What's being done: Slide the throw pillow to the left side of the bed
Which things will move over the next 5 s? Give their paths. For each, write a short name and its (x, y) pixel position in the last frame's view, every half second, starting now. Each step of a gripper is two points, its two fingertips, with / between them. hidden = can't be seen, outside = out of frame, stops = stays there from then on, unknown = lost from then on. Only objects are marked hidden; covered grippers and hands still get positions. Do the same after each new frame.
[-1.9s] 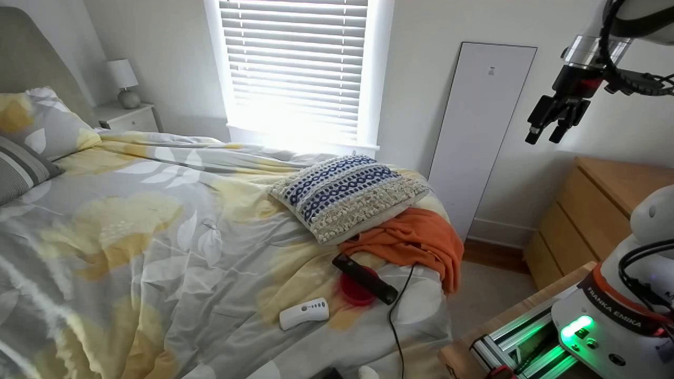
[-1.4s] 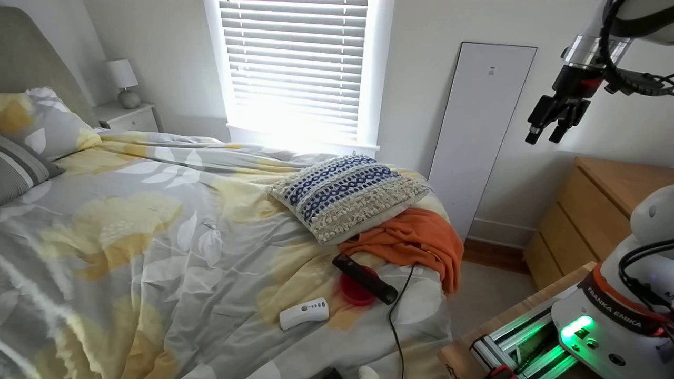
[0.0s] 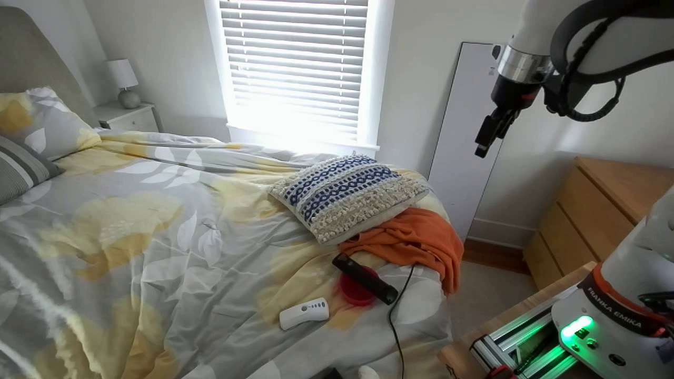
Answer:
gripper: (497, 137)/(480, 155) (455, 149)/(437, 173) (416, 165)/(401, 192) (413, 165)/(399, 193) (402, 171)/(391, 200) (374, 187)/(366, 218) (354, 197)/(347, 227) (337, 212)/(329, 240) (327, 219)/(319, 246) (326, 221)/(319, 246) (326, 219)/(324, 229)

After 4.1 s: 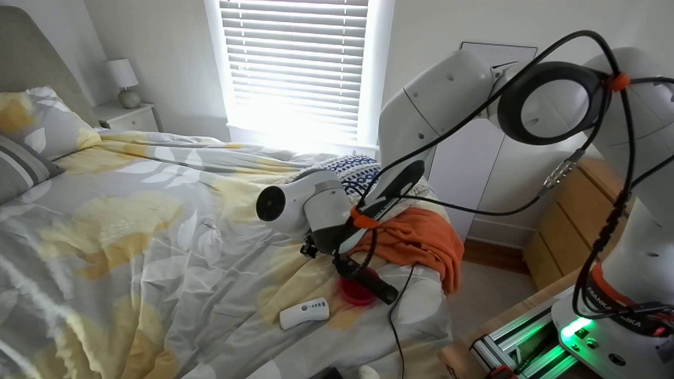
blue and cream patterned throw pillow: (349, 196) (349, 196) (348, 196) (346, 196) (338, 210) (332, 223) (325, 236) (318, 252) (308, 279) (297, 302) (291, 316)
gripper: (326, 220)/(319, 247) (326, 218)/(321, 240) (325, 221)/(324, 228) (316, 218)/(315, 222) (294, 229)/(294, 234) (287, 261)/(289, 267) (289, 263)/(291, 270) (281, 286)/(284, 292) (268, 333)/(272, 341) (271, 368)/(275, 377) (259, 365)/outside

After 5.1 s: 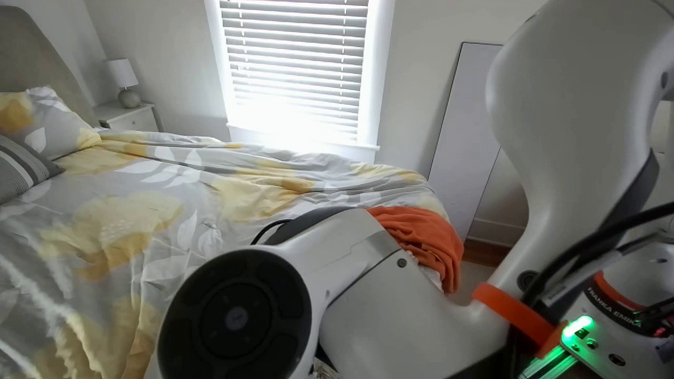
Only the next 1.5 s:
gripper: (253, 354)/outside (258, 309)/(270, 358) (263, 269)/(256, 303) (281, 227)/(263, 248)

